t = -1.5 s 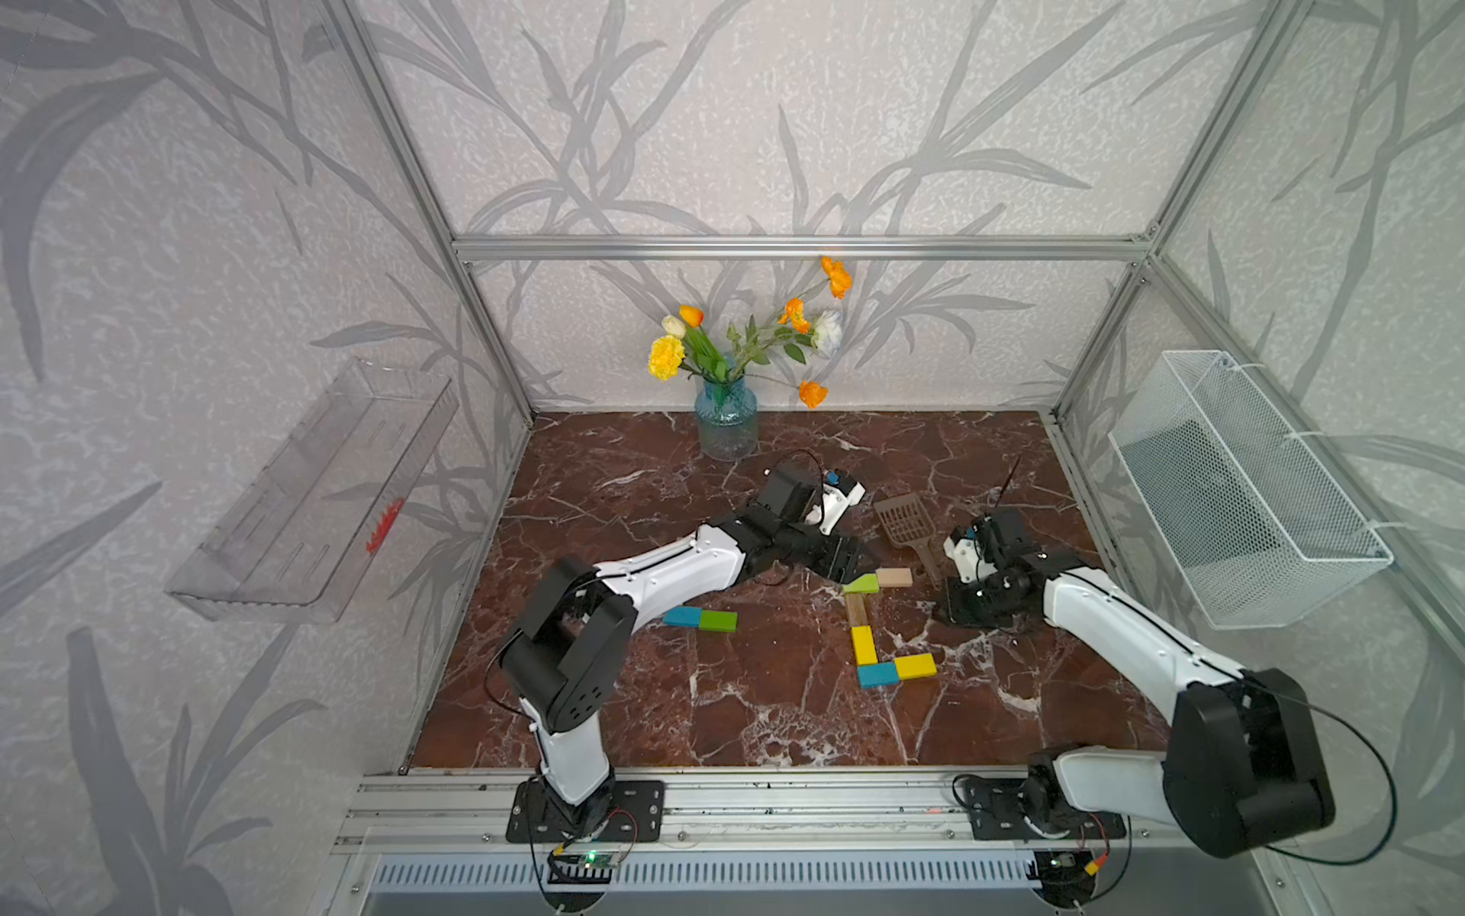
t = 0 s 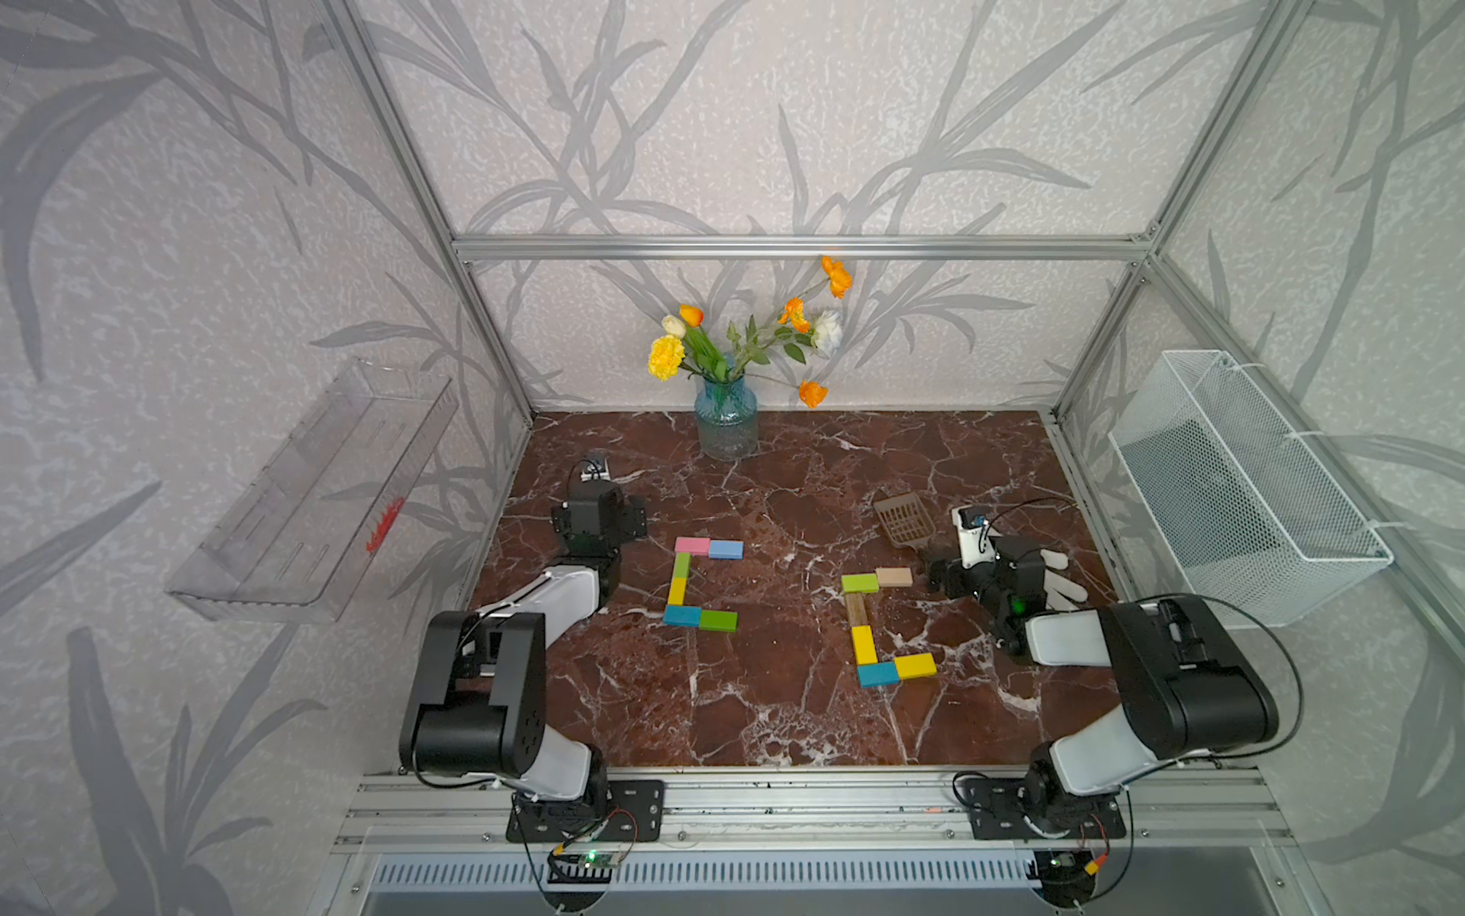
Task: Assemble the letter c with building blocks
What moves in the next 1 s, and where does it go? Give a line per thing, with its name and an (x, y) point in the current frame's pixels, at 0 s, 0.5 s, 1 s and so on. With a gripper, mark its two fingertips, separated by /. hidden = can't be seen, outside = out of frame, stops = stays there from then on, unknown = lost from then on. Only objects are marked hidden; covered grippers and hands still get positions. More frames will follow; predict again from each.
robot's left gripper: (572, 505)/(628, 499) (565, 511)/(621, 503) (571, 551)/(626, 541)

